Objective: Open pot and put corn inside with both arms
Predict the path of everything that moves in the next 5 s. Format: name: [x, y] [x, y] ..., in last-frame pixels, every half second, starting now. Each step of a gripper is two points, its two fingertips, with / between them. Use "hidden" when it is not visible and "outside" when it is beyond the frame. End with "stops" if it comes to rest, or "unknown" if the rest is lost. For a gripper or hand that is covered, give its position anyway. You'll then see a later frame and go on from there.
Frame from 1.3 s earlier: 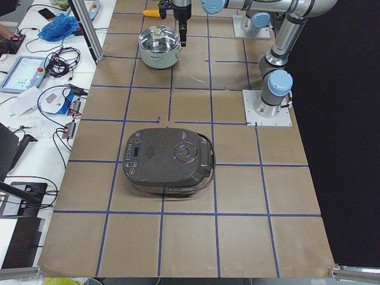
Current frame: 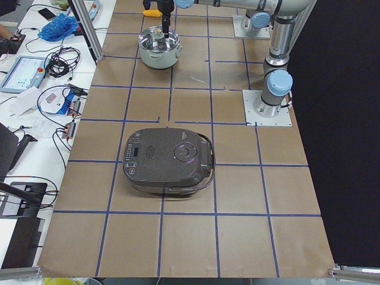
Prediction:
glass pot lid: [159, 39] [159, 39] [159, 39] [158, 38] [157, 35] [155, 33] [145, 54] [144, 78] [145, 100] [146, 104] [146, 104]
right gripper: [167, 37]/[166, 33] [159, 34]/[159, 29] [158, 35]/[158, 31] [158, 35]/[158, 32] [156, 32]/[156, 29] [154, 29]/[155, 27] [144, 50]/[145, 47] [142, 74]/[144, 71] [142, 96]/[145, 93] [141, 100]/[146, 95] [148, 81]/[151, 76]

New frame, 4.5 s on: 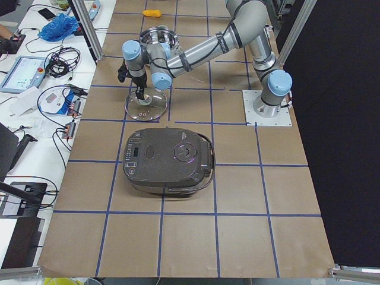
yellow corn cob: [152, 13] hidden hidden hidden [149, 5] [155, 25] [158, 40] [160, 47] stops
right gripper: [141, 100]/[146, 95] [148, 81]/[151, 76] [156, 68]/[157, 63] [164, 60]/[165, 54] [172, 52]/[172, 46] stops
left gripper: outside [154, 15]/[154, 11] [154, 13]/[154, 9] [153, 9]/[153, 5] [153, 7]/[153, 3] [158, 27]/[158, 23] [162, 42]/[162, 37] [163, 49]/[163, 44] outside outside outside

